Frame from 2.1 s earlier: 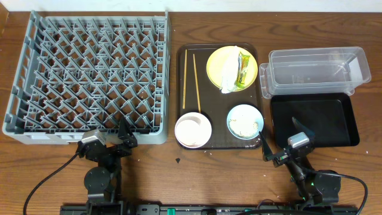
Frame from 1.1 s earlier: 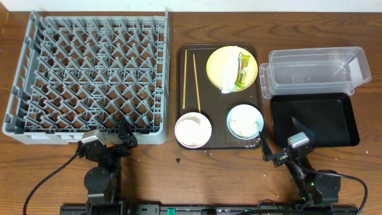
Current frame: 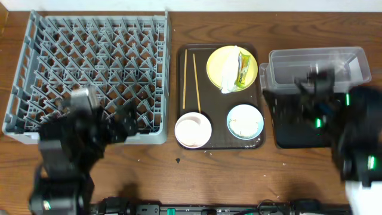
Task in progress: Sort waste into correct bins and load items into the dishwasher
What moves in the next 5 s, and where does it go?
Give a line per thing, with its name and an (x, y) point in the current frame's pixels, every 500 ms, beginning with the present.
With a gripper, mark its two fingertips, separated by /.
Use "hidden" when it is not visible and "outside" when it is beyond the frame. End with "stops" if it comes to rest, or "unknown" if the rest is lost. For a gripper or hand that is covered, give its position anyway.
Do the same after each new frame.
white crumpled napkin: (230, 70) (230, 70) (230, 70) (238, 71) (285, 67) (299, 78) (302, 81) stops
yellow-green snack wrapper: (243, 70) (243, 70) (243, 70) hidden (241, 68) (241, 68) hidden hidden hidden (291, 72) (290, 73)
robot's left gripper: (103, 107)/(134, 102) (114, 104)/(142, 95) (117, 103)/(145, 94) stops
robot's right gripper: (264, 90)/(293, 81) (239, 61)/(261, 58) (220, 70)/(234, 69) (226, 72)/(226, 72) (296, 52)/(296, 52) (278, 37)/(294, 48) (228, 58)/(247, 57) (240, 72)/(240, 72) (287, 50)/(287, 50) (288, 63)/(298, 71) (223, 92)/(235, 90)

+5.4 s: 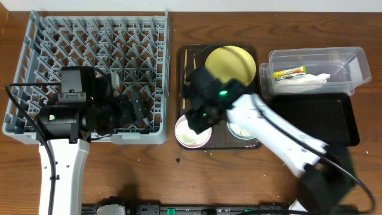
white cup: (189, 131) (185, 122) (182, 113) (177, 105) (171, 101) (165, 98) (120, 108) (106, 119) (110, 121) (111, 122) hidden
light blue bowl: (245, 122) (245, 122) (245, 122) (245, 122) (245, 122) (245, 122) (245, 122) (245, 122) (245, 122) (245, 120) (254, 116)
robot's left gripper: (122, 117)/(149, 106) (119, 117)/(147, 107) (151, 93)/(166, 95) (169, 101)/(173, 110) (173, 104)/(176, 112) (151, 104)/(165, 104) (91, 123)/(111, 111) (94, 123)/(115, 111) (108, 118)/(130, 104) (112, 107)/(141, 105) (110, 109)/(141, 108)
robot's right gripper: (191, 126)/(201, 120) (205, 125)/(205, 125) (211, 72)/(211, 72) (181, 95)/(181, 95) (180, 93)/(180, 91) (204, 79)/(213, 69) (229, 99)/(244, 93) (231, 102)/(247, 95) (227, 108)/(242, 102) (223, 120)/(234, 120) (230, 121)/(230, 121)

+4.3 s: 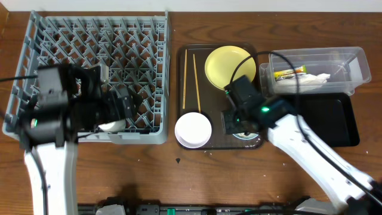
light blue bowl: (245, 122) (245, 118) (267, 112) (289, 108) (296, 108) (298, 108) (299, 110) (291, 113) (280, 114) (269, 116) (258, 116)
rice food scraps: (244, 125) hidden hidden (292, 116) (299, 126) (300, 130) stops
robot's left gripper: (114, 106)/(140, 99) (110, 109)/(141, 108) stops
robot's right gripper: (224, 122)/(238, 121) (227, 119)/(227, 119) (238, 110)/(238, 110) (280, 100)/(280, 100) (299, 102)/(299, 102) (299, 102)/(299, 102) (301, 104)/(301, 104) (300, 107)/(300, 107) (301, 104)/(301, 104) (250, 120)/(250, 120) (229, 119)/(229, 119)

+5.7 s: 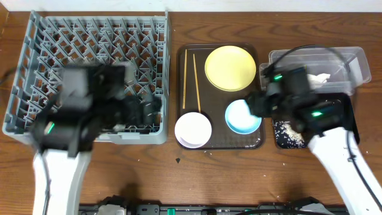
wooden chopstick: (196, 83) (196, 83) (196, 83) (195, 82) (185, 78) (165, 80) (153, 85) (154, 91) stops
wooden chopstick: (185, 79) (185, 79) (185, 79) (185, 79) (185, 79) (185, 79) (185, 79) (185, 79) (185, 79) (193, 80) (192, 80)
robot's left gripper: (131, 102)/(161, 103) (182, 79)/(208, 84) (190, 86)/(203, 88) (194, 89)/(196, 90) (189, 89)/(190, 89) (155, 74)/(156, 74) (150, 85)/(152, 85) (176, 70)/(186, 71) (182, 81)/(192, 84) (192, 85)/(200, 87) (202, 88)/(204, 88)
robot's right gripper: (247, 98)/(262, 98) (260, 103)/(273, 107) (260, 105)/(272, 108) (261, 105)/(272, 108) (261, 107)/(271, 110) stops

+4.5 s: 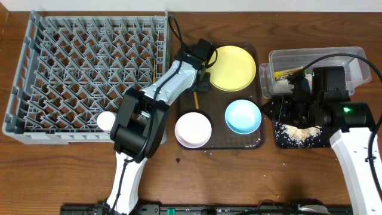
light blue bowl: (243, 116) (243, 116) (243, 116) (243, 116) (243, 116) (243, 116) (243, 116) (235, 110) (221, 99) (134, 78) (104, 71)
wooden chopstick: (193, 80) (192, 80) (185, 72) (157, 67) (157, 84) (154, 89) stops
robot's left gripper: (192, 85)/(200, 87) (202, 88)/(204, 88) (182, 77)/(183, 77) (154, 78)/(155, 78) (148, 87)/(159, 88) (178, 93)/(190, 96) (215, 102)/(232, 107) (225, 115)/(227, 116) (202, 95)/(203, 95) (107, 66)/(108, 66) (95, 67)/(96, 68)

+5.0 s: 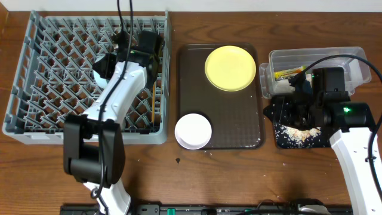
light blue bowl: (104, 71) (113, 71) (128, 80) hidden hidden (128, 81) stops
pale pink bowl: (193, 131) (193, 131) (193, 131) (193, 131) (204, 130) (216, 129) (211, 120) (202, 109) (186, 99) (142, 90) (97, 80)
robot's left gripper: (95, 67)/(96, 68) (106, 65)/(107, 66) (119, 68)/(131, 74) (158, 79)/(160, 80) (195, 127)/(196, 127) (227, 138)/(228, 138) (197, 121)/(215, 124) (202, 133)/(203, 133) (147, 87)/(149, 87) (56, 65)/(57, 65) (62, 71)/(63, 72)

